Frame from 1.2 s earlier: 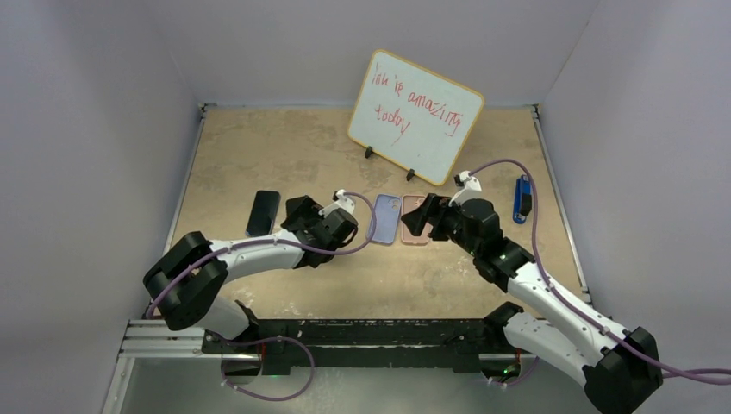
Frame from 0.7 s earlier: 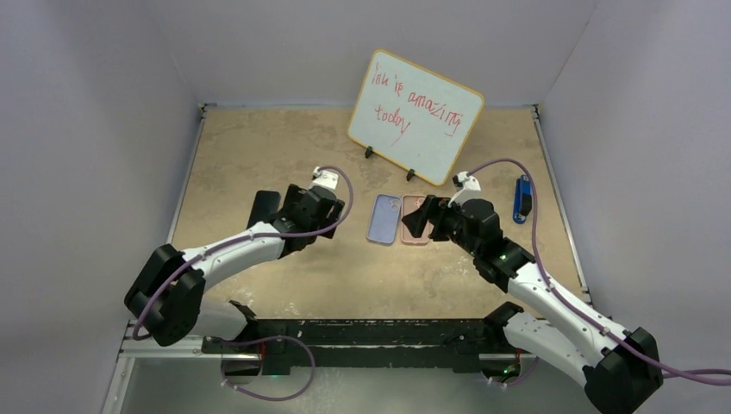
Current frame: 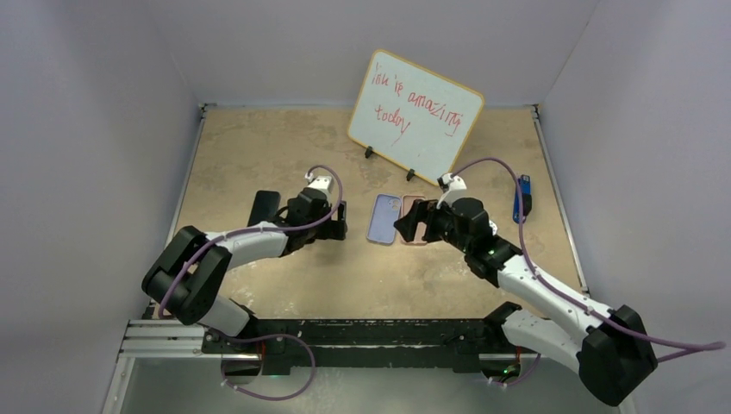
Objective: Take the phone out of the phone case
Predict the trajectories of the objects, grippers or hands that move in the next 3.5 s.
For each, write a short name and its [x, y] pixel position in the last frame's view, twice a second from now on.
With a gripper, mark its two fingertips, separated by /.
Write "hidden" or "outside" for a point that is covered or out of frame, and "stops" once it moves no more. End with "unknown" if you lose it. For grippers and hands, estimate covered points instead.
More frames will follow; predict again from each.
robot's left gripper: [318, 225]/[345, 228] [305, 222]/[333, 223] [306, 217]/[333, 217] [302, 211]/[329, 208] [293, 197]/[321, 193] [270, 196]/[301, 191] [217, 194]/[254, 189] [169, 218]/[209, 207]
robot's right gripper: [395, 223]/[422, 219] [374, 224]/[403, 215] [347, 210]/[376, 203] [335, 218]/[363, 213] [339, 222]/[367, 218] [349, 223]/[378, 217] [404, 188]/[439, 185] [485, 200]/[523, 204]

